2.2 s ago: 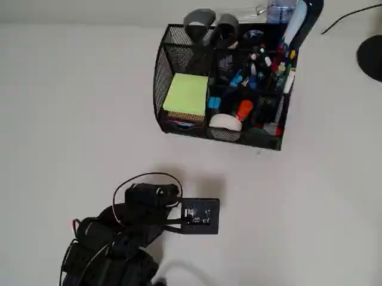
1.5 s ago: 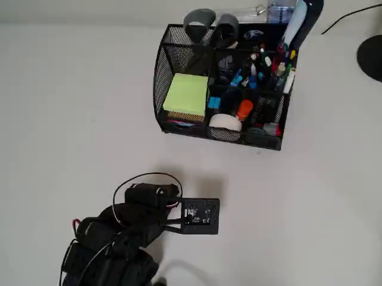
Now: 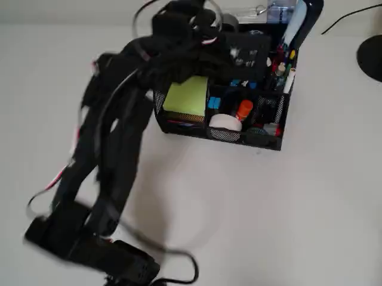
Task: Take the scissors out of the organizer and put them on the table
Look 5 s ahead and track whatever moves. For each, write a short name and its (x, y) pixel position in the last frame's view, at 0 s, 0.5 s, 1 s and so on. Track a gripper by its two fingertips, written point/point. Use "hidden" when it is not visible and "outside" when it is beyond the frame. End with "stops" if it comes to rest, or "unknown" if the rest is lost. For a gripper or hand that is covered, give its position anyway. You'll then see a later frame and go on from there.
grey-handled scissors: (207, 41) (207, 41) (207, 41) (207, 41) hidden hidden (92, 97) (104, 156) (198, 209) (202, 201) (205, 193)
black robot gripper: (203, 1)/(201, 37) (216, 1)/(206, 37) (225, 4)/(210, 36) (217, 8)/(207, 27) (179, 9)/(177, 17) (122, 12)/(121, 21) (71, 89)/(70, 101) (87, 152)/(88, 163) (199, 190)/(200, 199) (187, 182)/(187, 191) (174, 174)/(173, 183)

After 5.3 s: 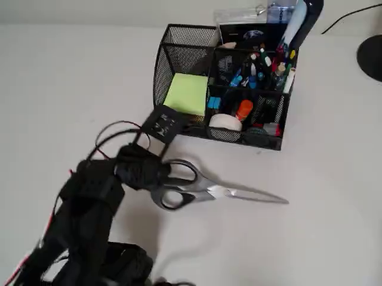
grey-handled scissors: (208, 188) (203, 183) (200, 179) (206, 184) (211, 174) (209, 176) (204, 180) (203, 163) (209, 161) (213, 163) (213, 163)
black robot gripper: (167, 170)/(165, 178) (165, 163)/(162, 171) (163, 160)/(159, 167) (166, 167)/(160, 173) (173, 153)/(167, 160) (170, 158)/(164, 163) (157, 156)/(158, 170) (125, 93)/(164, 155) (132, 93)/(180, 166) (138, 111)/(172, 185) (154, 131)/(166, 199)

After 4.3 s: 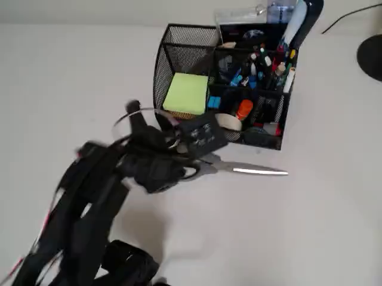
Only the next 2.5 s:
black robot gripper: (133, 105)/(178, 179) (145, 119)/(164, 194) (168, 148)/(169, 207) (191, 159)/(173, 208) (183, 200)/(177, 206) (180, 203)/(177, 207)

